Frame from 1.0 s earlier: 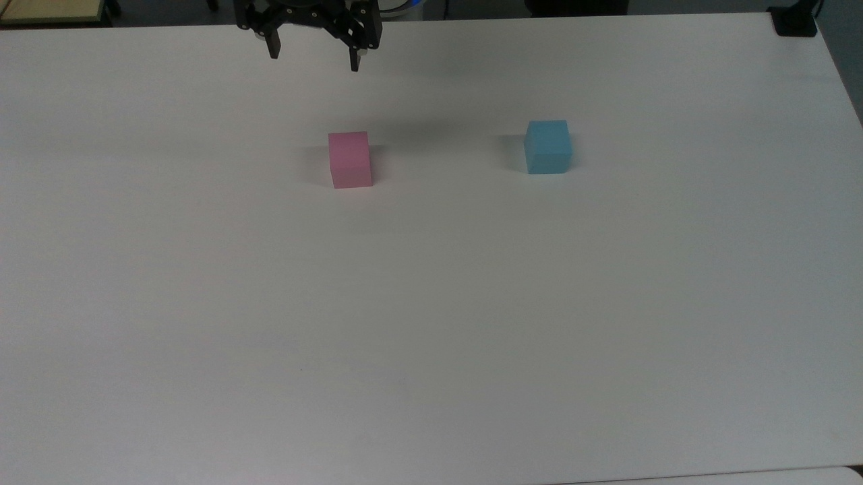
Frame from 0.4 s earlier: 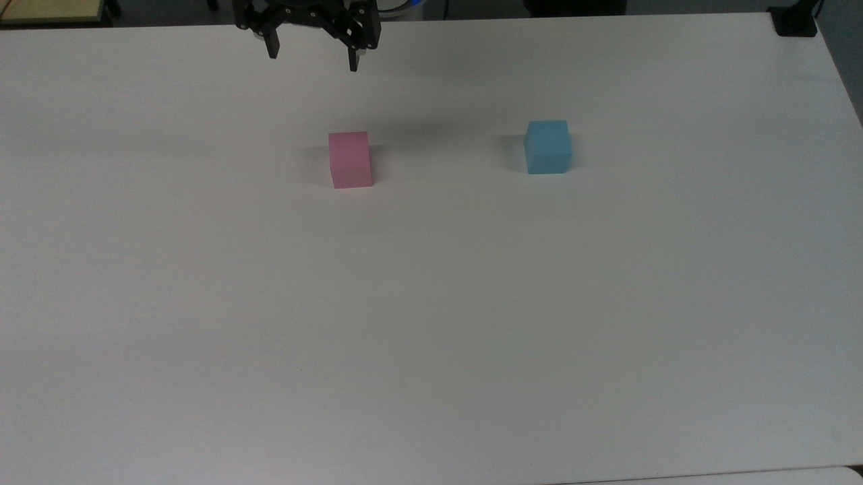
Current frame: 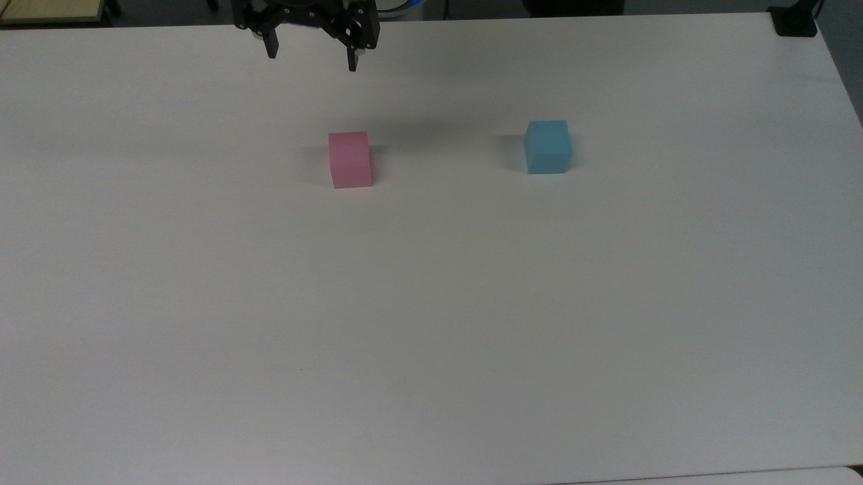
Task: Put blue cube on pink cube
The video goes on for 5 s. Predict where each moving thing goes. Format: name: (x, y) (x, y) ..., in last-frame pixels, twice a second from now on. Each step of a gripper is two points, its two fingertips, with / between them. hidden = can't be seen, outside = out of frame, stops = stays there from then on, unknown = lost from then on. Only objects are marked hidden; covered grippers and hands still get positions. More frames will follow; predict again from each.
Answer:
blue cube: (547, 147) (547, 147) (547, 147) (547, 147) (547, 147) (547, 147) (547, 147) (547, 147) (547, 138) (486, 97) (390, 111)
gripper: (277, 53)/(349, 65) (279, 53)/(351, 65) (292, 59)/(365, 69) (317, 62)/(389, 69) (444, 71)/(514, 70) (539, 64)/(604, 61) (537, 124)/(593, 121) (532, 153)/(584, 150) (532, 145)/(565, 142) (466, 101)/(506, 98) (349, 113)/(390, 110)

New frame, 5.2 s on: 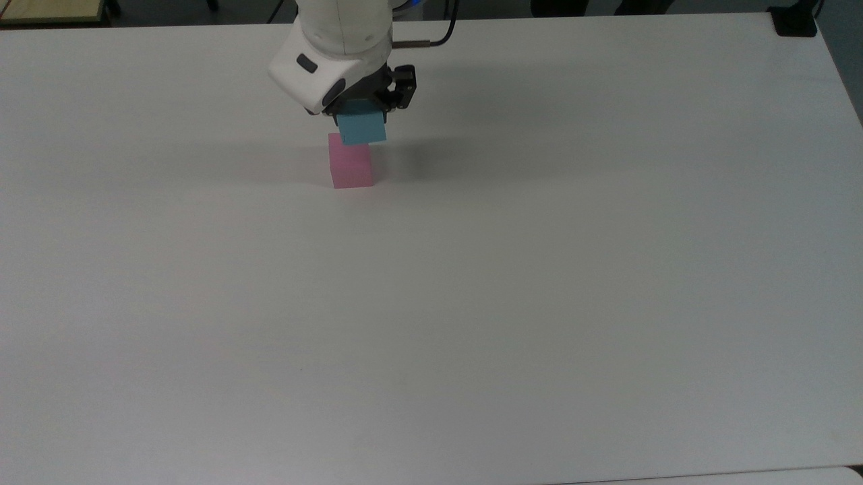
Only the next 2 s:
blue cube: (360, 116) (344, 141) (336, 134) stops
gripper: (340, 119)/(381, 116) (323, 148)/(360, 146) (318, 143)/(354, 139) (310, 140)/(368, 136) (297, 108)/(364, 111)

